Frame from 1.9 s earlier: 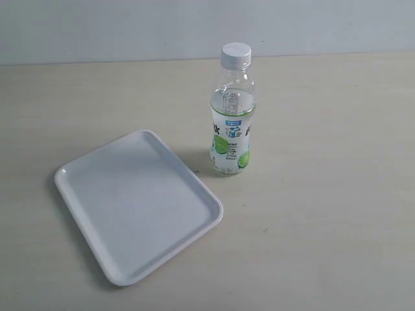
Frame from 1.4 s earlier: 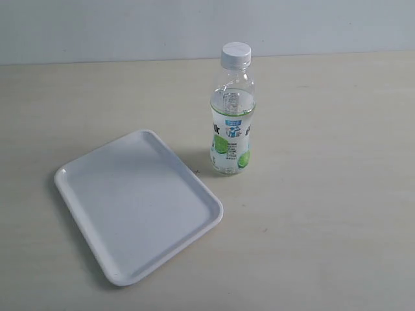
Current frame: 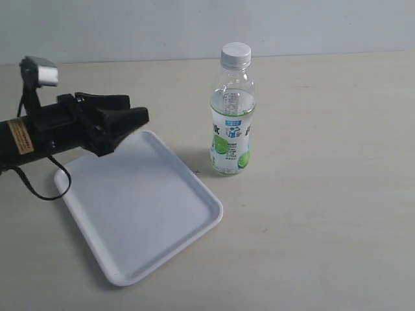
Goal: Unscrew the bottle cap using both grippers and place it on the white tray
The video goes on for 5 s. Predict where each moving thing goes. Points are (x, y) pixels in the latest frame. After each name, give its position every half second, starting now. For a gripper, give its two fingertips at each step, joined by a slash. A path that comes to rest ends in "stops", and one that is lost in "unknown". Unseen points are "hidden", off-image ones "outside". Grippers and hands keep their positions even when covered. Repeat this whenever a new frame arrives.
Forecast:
white bottle cap: (236, 54) (236, 54) (236, 54) (241, 60) (247, 65) (251, 68) (253, 69) (254, 70) (256, 71) stops
clear bottle with lime label: (232, 117) (232, 117) (232, 117) (236, 120) (239, 124) (241, 125) stops
robot's left gripper: (127, 99)/(144, 108) (196, 96)/(223, 133) (223, 111)/(250, 149) (237, 115)/(267, 151) (244, 121)/(261, 143) (247, 122)/(262, 149) stops
robot's right gripper: outside outside outside outside outside outside outside (355, 8)/(355, 8) (259, 40)/(299, 37) (252, 42)/(292, 31) (241, 66)/(272, 56)

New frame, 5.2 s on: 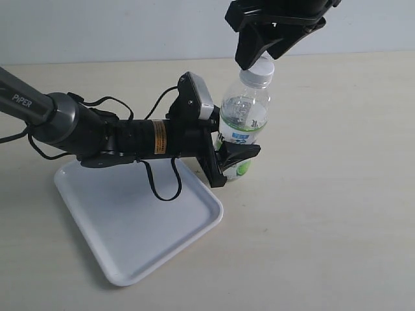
robot's right gripper: (240, 67)/(271, 57) (241, 79)/(270, 69) (242, 79)/(266, 69) (252, 86)/(257, 63) (258, 88)/(251, 62) (266, 86)/(246, 60) (269, 84)/(245, 58) (252, 90)/(234, 40) (229, 74)/(271, 56) (232, 65)/(277, 49) (238, 74)/(273, 62)

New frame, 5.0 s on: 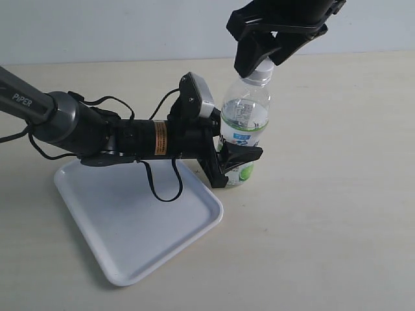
white bottle cap: (256, 68) (257, 67) (256, 67) (255, 65) (260, 52) (265, 39) (274, 15) hidden hidden hidden (154, 127)
robot's left gripper: (248, 127)/(263, 153) (248, 127)/(262, 153) (248, 127)/(262, 153) (248, 127)/(262, 153) (248, 127)/(262, 153) (248, 127)/(262, 153) (250, 127)/(265, 151) (248, 124)/(267, 157) (207, 131)/(224, 166) (159, 134)/(160, 136) (78, 100)/(78, 100)
robot's right gripper: (238, 74)/(273, 62) (244, 73)/(268, 64) (246, 77)/(265, 62) (255, 82)/(252, 56) (264, 81)/(243, 55) (269, 79)/(242, 57) outside outside outside outside (116, 151)/(136, 129)

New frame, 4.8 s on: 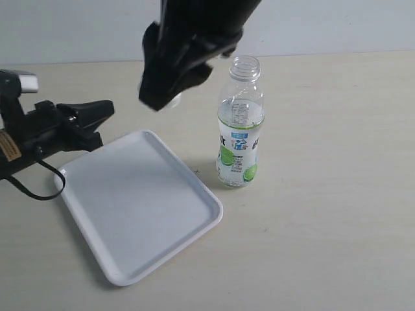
white bottle cap: (167, 95) (135, 174) (141, 188) (148, 201) stops
robot's left gripper: (111, 107)/(112, 107) (56, 101)/(57, 101) (40, 104)/(41, 104) (40, 104)/(41, 104) (59, 108)/(59, 108) (71, 101)/(71, 101) outside outside outside outside outside
robot's right gripper: (145, 104)/(163, 79) (124, 180)/(145, 162) (140, 207)/(161, 192) (123, 200)/(162, 172) (123, 32)/(144, 20) outside (359, 51)/(359, 51) (347, 97)/(348, 97) stops

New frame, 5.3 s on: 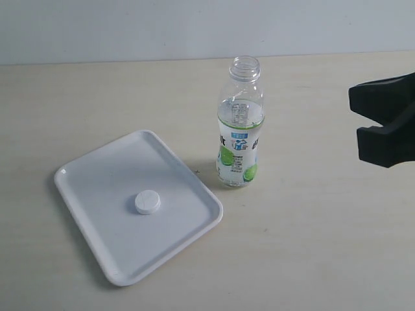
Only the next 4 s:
robot's right gripper: (346, 97)/(347, 97) (390, 57)/(390, 57) outside outside outside outside stops

